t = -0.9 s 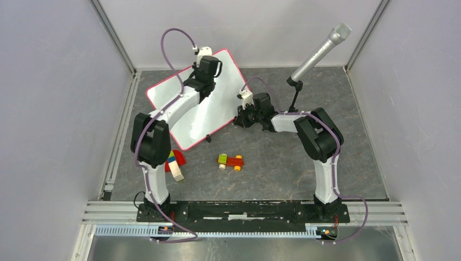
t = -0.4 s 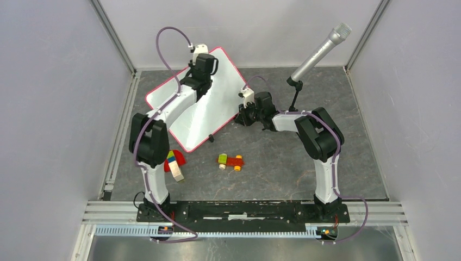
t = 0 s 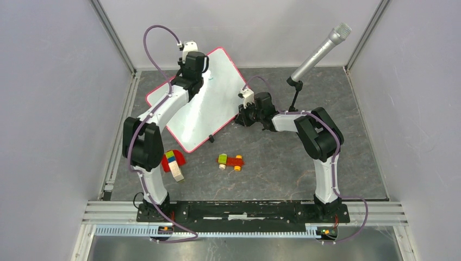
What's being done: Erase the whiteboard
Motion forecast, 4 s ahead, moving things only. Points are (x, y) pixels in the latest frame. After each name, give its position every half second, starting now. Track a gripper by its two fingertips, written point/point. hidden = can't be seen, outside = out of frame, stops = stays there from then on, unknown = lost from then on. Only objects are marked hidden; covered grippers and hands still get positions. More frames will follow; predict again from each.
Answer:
yellow bone-shaped eraser: hidden hidden hidden hidden hidden (218, 125) (244, 144) (251, 150) (251, 150)
robot's left gripper: (186, 73)/(191, 72) (209, 71)/(214, 70) (212, 76)/(217, 75) (200, 79)/(205, 78) (207, 99)/(212, 99) (214, 123)/(219, 124) (244, 142)/(248, 144) (243, 135)/(259, 140) (201, 104)/(222, 116)
robot's right gripper: (236, 121)/(238, 120) (236, 121)/(238, 120) (236, 121)/(238, 120) (237, 121)/(238, 120) (240, 123)/(244, 121) (246, 122)/(258, 115) (266, 135)/(283, 124) (286, 133)/(308, 122) (314, 124)/(342, 116)

